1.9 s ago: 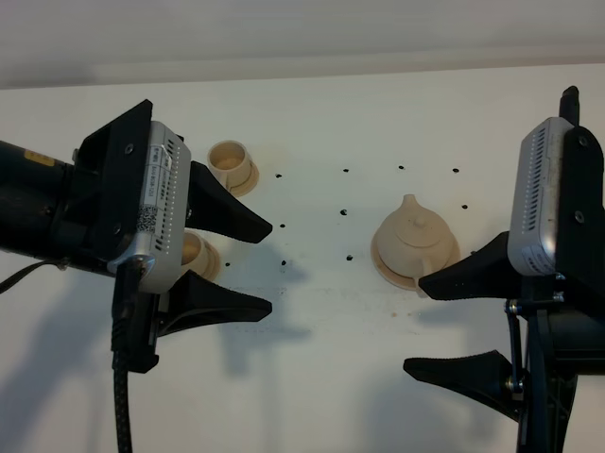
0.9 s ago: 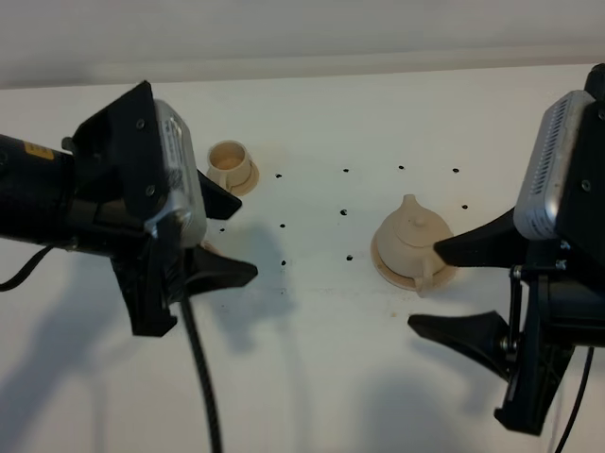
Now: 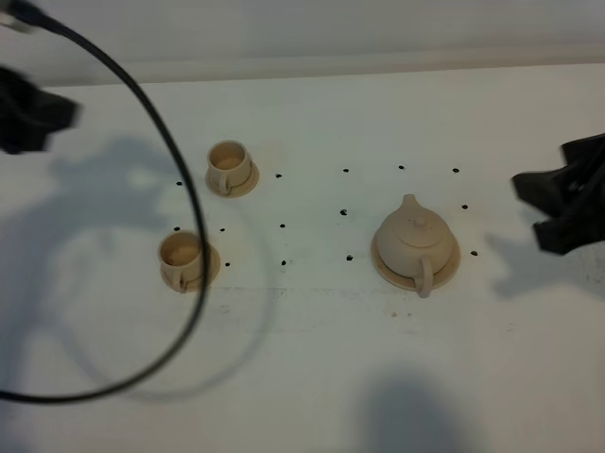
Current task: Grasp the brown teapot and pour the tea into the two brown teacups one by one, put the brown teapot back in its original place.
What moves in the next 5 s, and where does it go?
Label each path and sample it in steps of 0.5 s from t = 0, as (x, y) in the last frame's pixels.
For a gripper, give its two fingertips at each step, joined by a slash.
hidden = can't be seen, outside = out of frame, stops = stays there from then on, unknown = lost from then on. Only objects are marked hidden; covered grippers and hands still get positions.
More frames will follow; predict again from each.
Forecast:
right gripper: (562, 147)/(512, 179) (601, 135)/(549, 160) (603, 126)/(552, 149) (599, 126)/(548, 149) (596, 115)/(544, 139) (582, 106)/(529, 130) (552, 119)/(496, 146) (528, 130)/(470, 159) (526, 131)/(469, 159) (525, 131)/(467, 160) (518, 139)/(466, 166)

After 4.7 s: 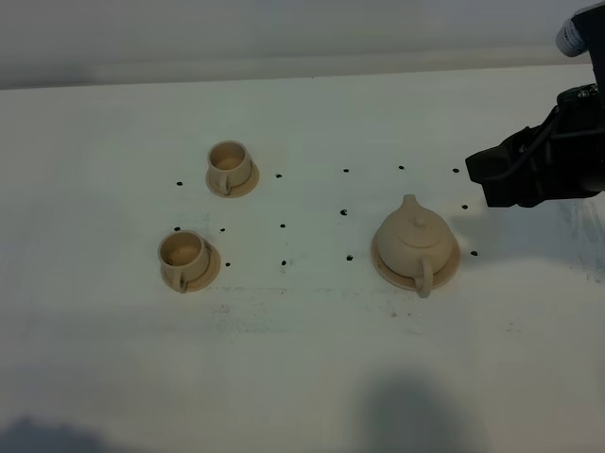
right gripper: (525, 131)/(467, 160) (514, 143)/(466, 170) (503, 156)/(465, 180) (507, 192)/(476, 214) (480, 218)/(455, 253) (462, 234)/(445, 276) (445, 240)/(431, 280) (437, 244)/(424, 282) (433, 248)/(419, 286) (431, 251)/(416, 288) (437, 251)/(423, 287)

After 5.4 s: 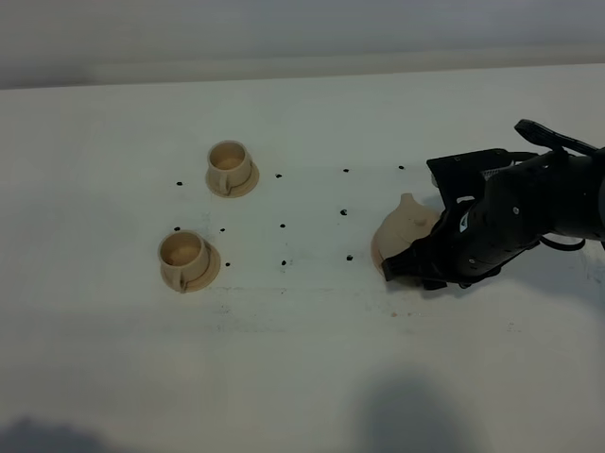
right gripper: (438, 251)/(423, 286) (439, 255)/(427, 285) (436, 268)/(430, 285) (436, 268)/(431, 285) (438, 263)/(430, 286) (438, 257)/(430, 285) (438, 253)/(430, 282) (438, 253)/(431, 281) (438, 254)/(431, 281) (434, 267)/(428, 276) (433, 265)/(427, 274)

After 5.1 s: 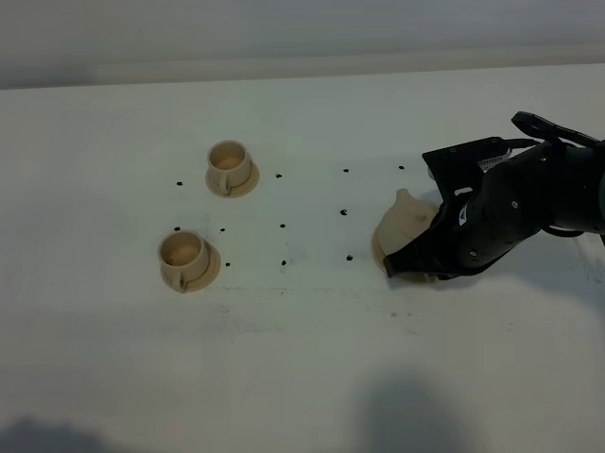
brown teapot: (413, 234) (407, 220) (395, 202) (366, 191) (326, 172) (310, 160) (299, 150) (286, 144) (278, 143) (273, 143) (267, 143)
right gripper: (433, 265)/(426, 274) (429, 254)/(422, 262) (423, 234)/(415, 242) (397, 220)/(390, 227) (361, 198)/(353, 205) (346, 184)/(338, 192) (335, 174)/(328, 181) (324, 166)/(316, 174) (316, 164)/(308, 171) (311, 163)/(303, 170) (305, 162)/(298, 169)

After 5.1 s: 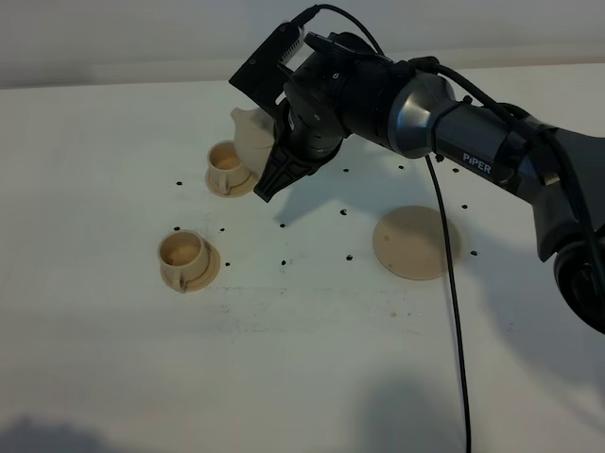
brown teapot: (267, 143) (270, 145) (272, 149) (271, 155) (270, 158) (267, 155) (270, 152) (273, 149) (272, 147) (271, 145) (269, 143)
right gripper: (304, 161)/(297, 169) (307, 160)/(301, 168) (309, 160)/(303, 169) (307, 161)/(303, 171) (306, 162)/(302, 171) (303, 156)/(301, 165) (305, 152)/(303, 161) (308, 149)/(306, 159) (307, 146)/(306, 155) (306, 142)/(306, 151) (305, 139)/(306, 148)

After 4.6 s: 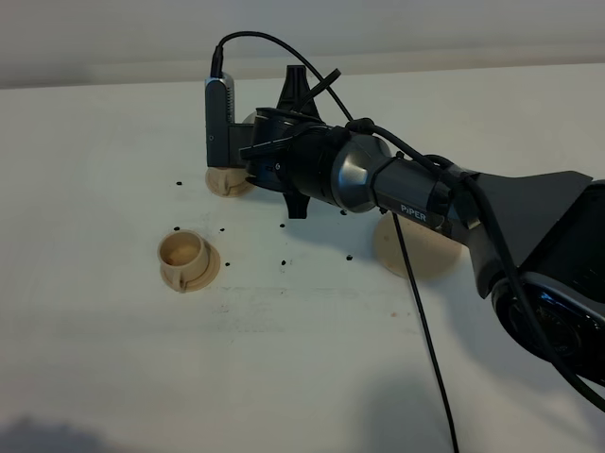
brown teapot: (270, 144) (269, 142) (270, 138) (271, 134) (270, 132) (268, 132) (267, 131) (263, 128) (264, 126) (264, 126) (261, 119)
right gripper: (306, 142)/(306, 151) (305, 138)/(306, 148) (305, 133)/(306, 143) (306, 128)/(307, 138) (305, 125)/(307, 135) (303, 123)/(306, 133) (302, 121)/(304, 130) (298, 116)/(301, 125) (298, 113)/(301, 122) (298, 111)/(302, 120) (294, 104)/(298, 113)

